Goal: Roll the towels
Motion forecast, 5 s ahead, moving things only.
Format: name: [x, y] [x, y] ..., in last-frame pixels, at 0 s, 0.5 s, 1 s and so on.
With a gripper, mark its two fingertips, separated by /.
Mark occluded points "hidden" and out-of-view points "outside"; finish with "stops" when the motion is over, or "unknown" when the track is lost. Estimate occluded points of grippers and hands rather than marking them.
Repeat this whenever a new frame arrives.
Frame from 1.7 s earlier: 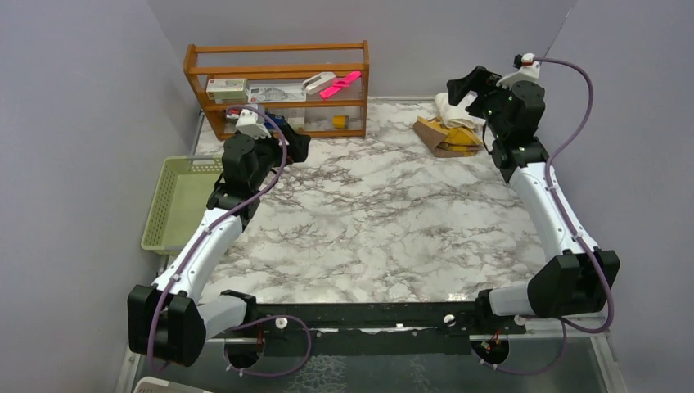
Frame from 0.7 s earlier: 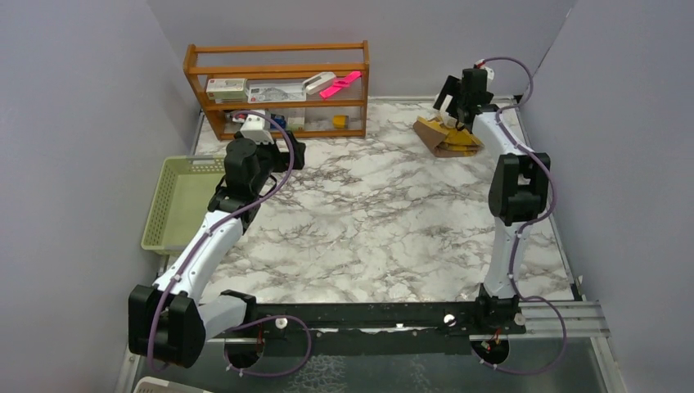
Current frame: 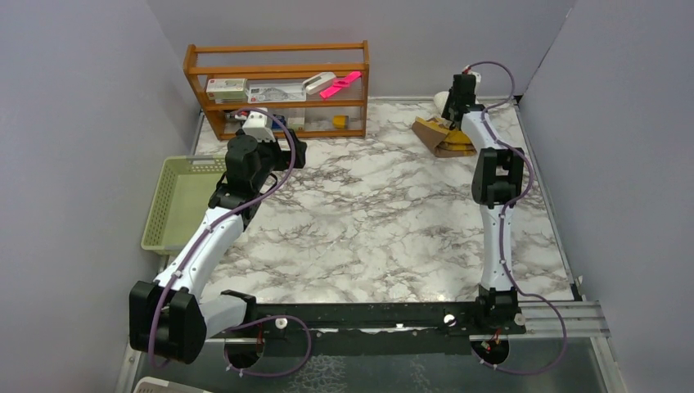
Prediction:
white towel: [458, 112] [460, 106] [438, 115] [387, 172] [377, 185] stops
yellow and brown cloth: [447, 137] [444, 141] hidden [442, 143] [444, 143] [476, 148] [489, 150] stops
robot's left gripper: [275, 143]/[306, 143] [273, 141]/[304, 142] [273, 140]/[303, 141] [276, 142]/[306, 142] [295, 149]/[322, 150] [361, 174]/[385, 182] [402, 187]/[423, 203] [415, 195]/[434, 210] [415, 195]/[427, 204] [417, 198]/[419, 200] [410, 195]/[416, 199]
robot's right gripper: [448, 114]/[455, 116] [460, 104]/[463, 105] [451, 104]/[459, 106] [415, 128]/[443, 133] [410, 134]/[429, 140] [454, 135]/[470, 147] [476, 105]/[496, 100] [482, 112]/[491, 106] [486, 115]/[490, 107] stops

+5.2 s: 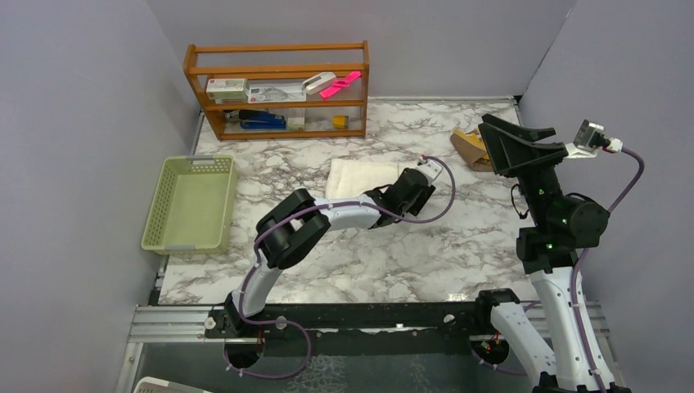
white towel: [374, 185] [374, 185] [374, 185] [374, 185] [374, 182] [373, 183] [373, 184] [373, 183] [369, 169] [379, 124] [436, 171]
robot's left gripper: [407, 191]/[419, 199] [406, 198]/[418, 207] [408, 204]/[418, 212] [410, 204]/[410, 204] [377, 156]/[377, 157] [339, 159]/[340, 159] [332, 160]/[333, 160] [328, 159]/[328, 159] [311, 141]/[311, 141] [297, 79]/[297, 79] [431, 134]/[431, 134]
robot's right gripper: [484, 120]/[486, 112] [483, 122]/[486, 114] [482, 122]/[485, 115] [482, 123]/[484, 117] [449, 125]/[470, 134] [394, 193]/[414, 188] [353, 233]/[371, 210] [346, 218]/[365, 200] [374, 182]/[376, 181] [428, 62]/[431, 61] [527, 73]/[531, 72]

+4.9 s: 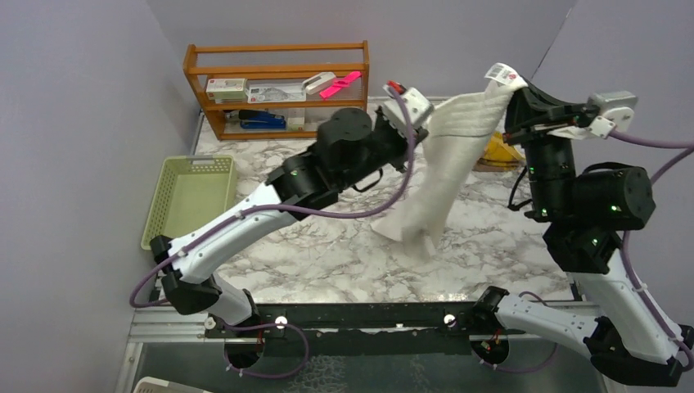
white towel: [447, 165] [391, 198] [359, 229] [352, 241] [351, 241] [350, 237] [351, 232] [351, 232] [350, 230] stops
robot's left gripper: [423, 128]/[423, 128] [333, 126]/[334, 127] [230, 202]/[262, 194] [270, 193]/[307, 193] [286, 184]/[320, 186] [277, 172]/[307, 169] [273, 181]/[301, 177] [278, 174]/[303, 173] [286, 169]/[287, 169] [265, 170]/[265, 170] [243, 173]/[267, 169]
robot's right gripper: [512, 74]/[515, 73] [429, 67]/[432, 66] [324, 150]/[339, 135] [397, 193]/[412, 190] [419, 222]/[433, 228] [424, 192]/[434, 198] [431, 110]/[442, 115] [404, 107]/[410, 111] [396, 107]/[399, 110] [391, 111]/[394, 112] [385, 115]/[387, 118]

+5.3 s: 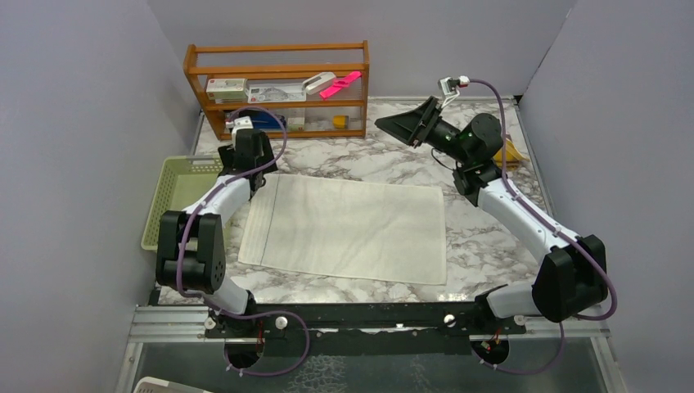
white towel: [345, 229] [345, 229] [345, 228] [351, 218] [352, 216] [352, 216] [352, 216] [352, 216] [352, 216] [353, 216] [355, 210]
robot's left gripper: [238, 169]/[264, 162] [258, 187]/[284, 180] [273, 186]/[273, 186] [274, 181]/[274, 181] [250, 171]/[264, 166] [256, 172]/[268, 169] [263, 172]/[263, 172] stops
robot's right gripper: [377, 120]/[379, 123] [408, 182]/[414, 186] [421, 198]/[422, 198] [427, 176]/[428, 177] [427, 141]/[444, 147] [434, 147]/[449, 154] [435, 148]/[451, 155] [441, 169]/[454, 174] [436, 171]/[448, 174] [439, 172]/[448, 173] [441, 169]/[443, 170]

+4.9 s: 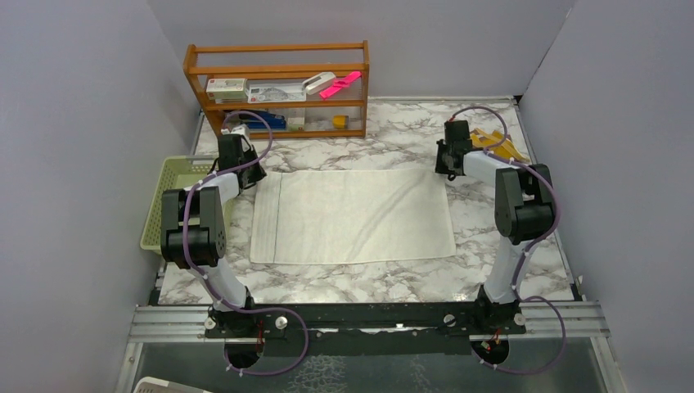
white towel: [354, 215] [360, 195] [367, 179] [367, 186] [367, 193] [369, 198] stops
robot's left gripper: [264, 171]/[264, 171] [266, 168]/[266, 168] [269, 135]/[269, 135] [277, 148]/[277, 148] [272, 167]/[273, 167] [270, 188]/[270, 188] [270, 195]/[271, 195] [257, 198]/[277, 192] [283, 191]/[295, 187] [304, 206]/[308, 205] [284, 207]/[287, 205]
robot's right gripper: [440, 170]/[444, 170] [448, 167]/[450, 167] [457, 130]/[458, 130] [456, 153]/[457, 153] [461, 173]/[462, 174] [471, 188]/[472, 189] [471, 196]/[473, 198] [471, 187]/[485, 202] [452, 182]/[466, 191] [435, 196]/[445, 202] [448, 189]/[459, 200]

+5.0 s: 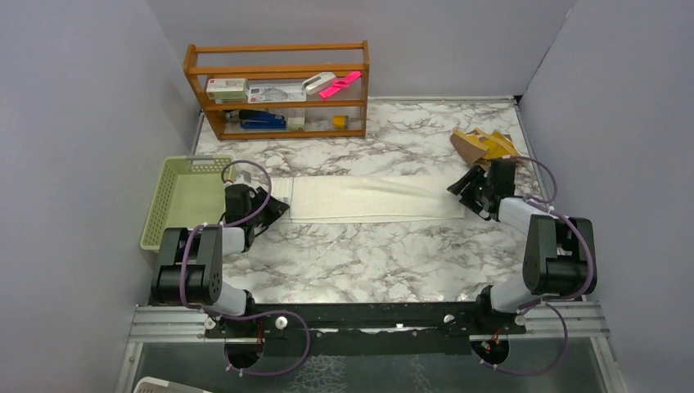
white towel: [365, 200] [365, 200] [365, 200] [364, 199] [359, 198] [345, 194] [336, 191] [336, 191] [337, 191] [347, 182] [343, 185]
robot's left gripper: [284, 207]/[287, 205] [269, 192]/[284, 184] [267, 196]/[278, 192] [277, 194]/[277, 194] [264, 180]/[264, 180] [243, 168]/[244, 168] [251, 165]/[251, 165] [252, 165]/[253, 165] [252, 165]/[253, 165] [253, 166]/[254, 166] [255, 171]/[255, 171]
robot's right gripper: [449, 188]/[460, 200] [449, 177]/[461, 186] [448, 168]/[460, 177] [447, 168]/[458, 177] [445, 171]/[456, 178] [437, 177]/[449, 184] [398, 171]/[409, 173] [344, 167]/[353, 165] [353, 180]/[362, 179] [380, 166]/[392, 166] [374, 161]/[387, 159]

